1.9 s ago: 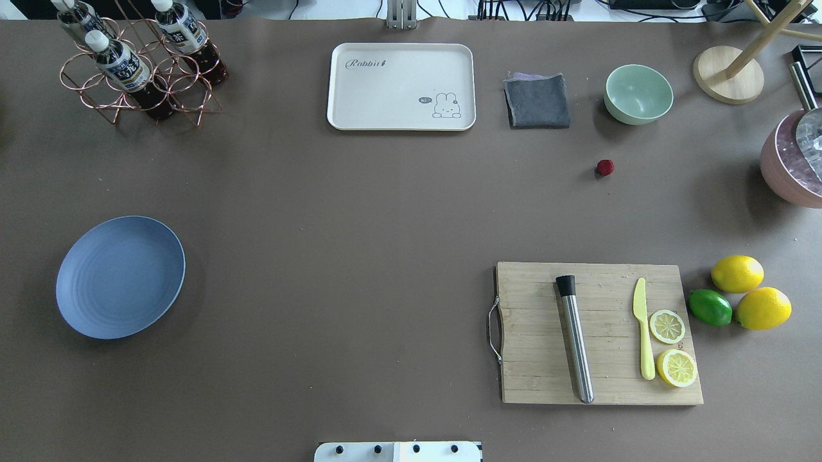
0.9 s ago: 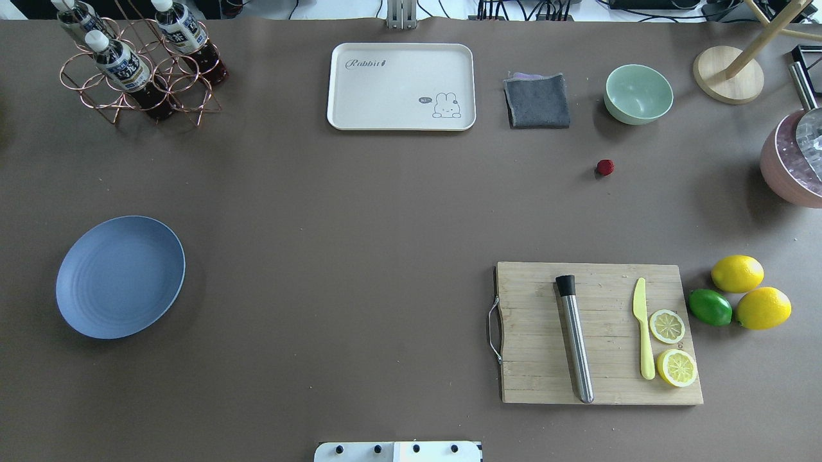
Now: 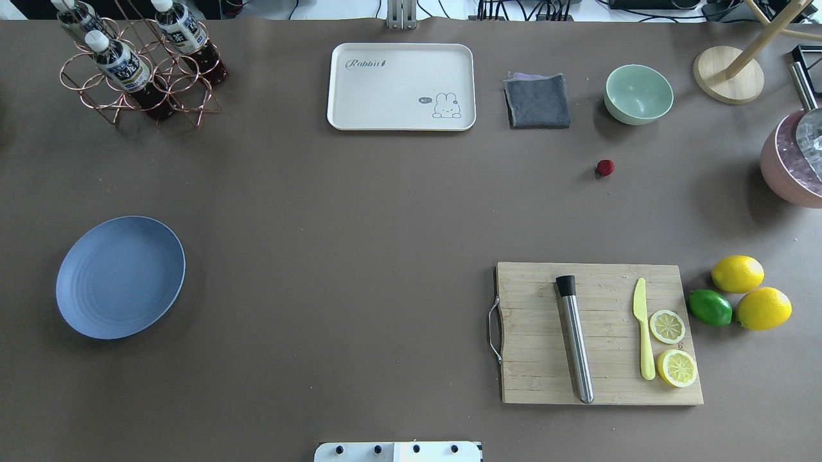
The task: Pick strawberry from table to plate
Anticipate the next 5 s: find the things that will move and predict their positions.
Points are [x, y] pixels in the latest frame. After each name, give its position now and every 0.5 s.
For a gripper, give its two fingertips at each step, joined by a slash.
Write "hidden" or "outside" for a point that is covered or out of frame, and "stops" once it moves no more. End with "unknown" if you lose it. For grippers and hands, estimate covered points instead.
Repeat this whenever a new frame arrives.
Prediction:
blue plate: [121, 277] [121, 277] [121, 277] [121, 277] [121, 277] [121, 277] [121, 278] [122, 278] [130, 283] [190, 244] [263, 245]
robot's left gripper: outside outside outside outside outside/[13, 226] [28, 242]/[65, 251] [55, 252]/[89, 262] [65, 257]/[89, 265] [86, 267]/[90, 268] [146, 236]/[148, 236] [231, 246]/[233, 245]
robot's right gripper: outside outside outside outside outside outside outside outside outside outside [765, 177]/[810, 174]

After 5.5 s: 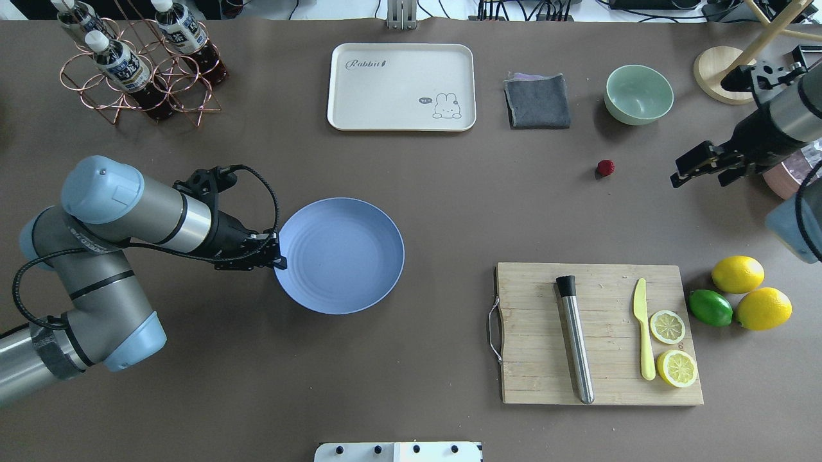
blue plate: [339, 255] [393, 271] [405, 279] [410, 282] stops
red strawberry: [605, 168] [605, 168] [605, 168] [605, 168] [583, 175] [539, 188] [493, 206] [423, 278] [412, 293] stops
robot's left gripper: [290, 264]/[292, 263] [335, 281]/[337, 280] [348, 289]/[350, 288] [352, 291]/[355, 290] [344, 291]/[364, 284] [295, 259]/[335, 241] [206, 217]/[245, 205] [164, 204]/[202, 195] [155, 207]/[194, 198] [146, 210]/[185, 200] [69, 198]/[108, 191]
robot's right gripper: [656, 181]/[700, 179] [603, 171]/[644, 167] [585, 169]/[624, 164] [584, 168]/[618, 163] [589, 166]/[603, 164] [559, 154]/[574, 153] [479, 206]/[496, 207] [415, 275]/[432, 276] [405, 291]/[421, 292] [394, 278]/[439, 281] [500, 203]/[547, 201]

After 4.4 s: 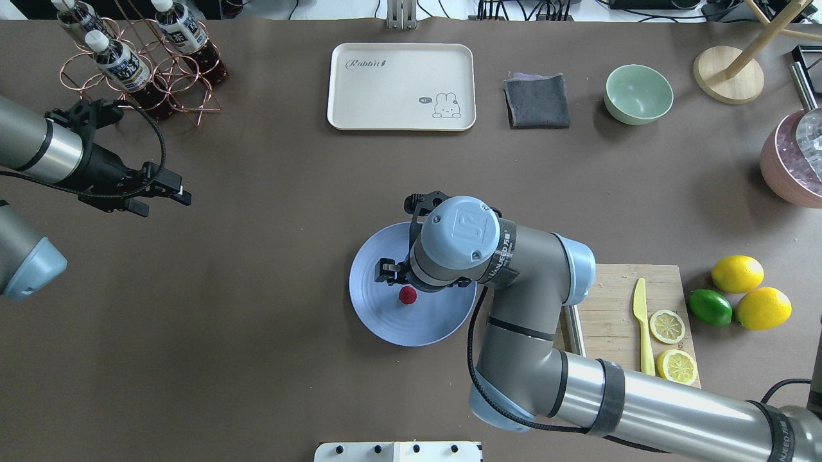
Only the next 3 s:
robot's left gripper: [149, 210]/[187, 200] [83, 198]/[122, 190] outside outside outside outside outside
robot's right gripper: [393, 283]/[436, 285] [480, 213]/[528, 212] [669, 157]/[714, 150] outside outside outside outside

